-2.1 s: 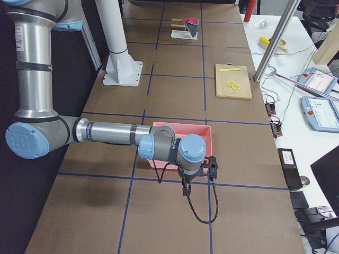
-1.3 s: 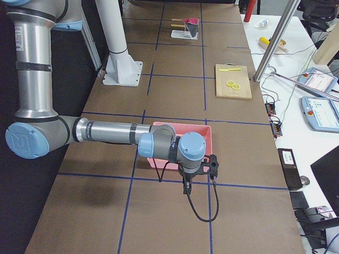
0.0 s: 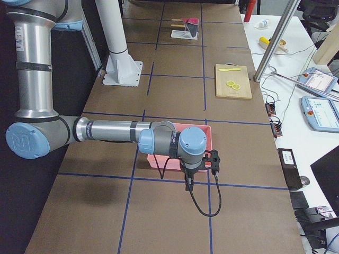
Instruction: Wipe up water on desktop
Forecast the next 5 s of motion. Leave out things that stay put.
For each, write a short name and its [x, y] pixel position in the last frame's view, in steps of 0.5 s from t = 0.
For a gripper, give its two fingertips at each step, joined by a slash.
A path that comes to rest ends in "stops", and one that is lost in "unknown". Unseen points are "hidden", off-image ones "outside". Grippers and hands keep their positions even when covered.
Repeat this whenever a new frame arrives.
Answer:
robot's left gripper: outside [195, 5]/[195, 7] [192, 12]/[193, 13] [191, 15]/[192, 17] [193, 18]/[194, 19] stops

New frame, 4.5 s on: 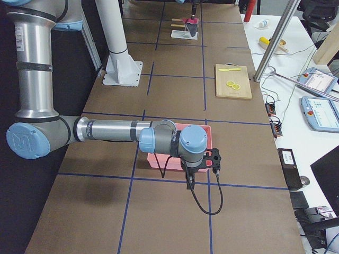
pink and grey cloth: [191, 26] [191, 25] [191, 24] [193, 21] [197, 18] [200, 15] [201, 22] [201, 34] [200, 45] [196, 47] [193, 50]
robot's left gripper: [192, 20]/[193, 20] [192, 20]/[193, 20] [192, 19]/[192, 20] [193, 13]/[194, 13] [196, 6]/[196, 6] [202, 4]/[202, 4] [204, 16]/[204, 16] [203, 28]/[203, 28] [200, 39]/[200, 39] [198, 43]/[199, 43] [194, 44]/[194, 44]
robot's right gripper: [189, 164]/[190, 184] [189, 164]/[190, 184] [189, 163]/[190, 183] [189, 162]/[190, 182] [192, 155]/[194, 174] [198, 133]/[203, 150] [204, 104]/[213, 116] [205, 80]/[212, 91] [187, 57]/[193, 66] [175, 47]/[181, 56] [175, 47]/[182, 55]

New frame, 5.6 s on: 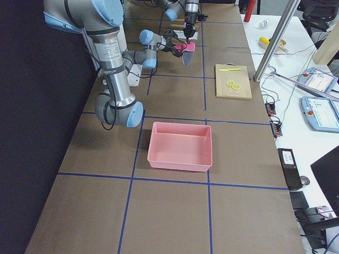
pink and grey cloth: [187, 52] [186, 51] [184, 51] [183, 51] [183, 51] [183, 51] [183, 52] [183, 52] [180, 56] [179, 61] [179, 67]
robot's left gripper: [188, 45]/[188, 45] [184, 44]/[184, 44] [184, 43]/[184, 43] [185, 44]/[185, 44] [185, 44]/[185, 44] [185, 44]/[185, 44] [183, 44]/[187, 44] [185, 39]/[191, 39] [194, 26]/[201, 25] [202, 13]/[208, 11] [204, 8]/[207, 8]
robot's right gripper: [175, 47]/[182, 55] [175, 47]/[182, 55] [176, 47]/[182, 55] [176, 47]/[182, 54] [177, 49]/[181, 53] [179, 50]/[179, 50] [179, 48]/[179, 49] [179, 49]/[180, 49] [178, 50]/[178, 50] [176, 56]/[176, 57] [177, 63]/[177, 63]

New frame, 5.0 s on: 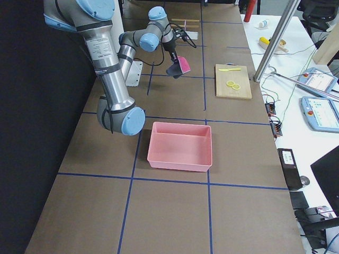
pink and grey cloth: [179, 67] [175, 76] [172, 86] [169, 95] [177, 102] [181, 104] [182, 106] [175, 99] [165, 91] [167, 91] [175, 96]
robot's left gripper: [203, 7]/[206, 7] [197, 2]/[197, 6] outside/[193, 4] stops
robot's right gripper: [177, 63]/[177, 64] [169, 73]/[169, 74] [163, 81]/[163, 81] [169, 91]/[169, 92] [180, 103]/[180, 103] [189, 111]/[188, 112] [185, 108]/[185, 108] [176, 99]/[176, 99] [165, 88]/[165, 89] [162, 86]/[162, 87] [174, 94]/[174, 94]

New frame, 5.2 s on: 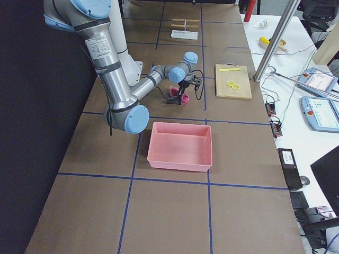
pink and grey cloth: [178, 97] [184, 96] [190, 95] [189, 105] [187, 120] [185, 134] [183, 149] [183, 151] [183, 151] hidden hidden
robot's left gripper: [194, 1]/[194, 6] [194, 1]/[194, 6] [194, 1]/[194, 6] outside/[193, 5] outside outside outside outside stops
robot's right gripper: [180, 98]/[180, 98] [191, 103]/[190, 104] [191, 93]/[190, 94] [189, 90]/[189, 91] [186, 114]/[186, 114] [184, 122]/[184, 124] [186, 119]/[186, 133] [188, 140]/[190, 158] [188, 151]/[188, 169] [185, 163]/[186, 182] [191, 165]/[190, 185]

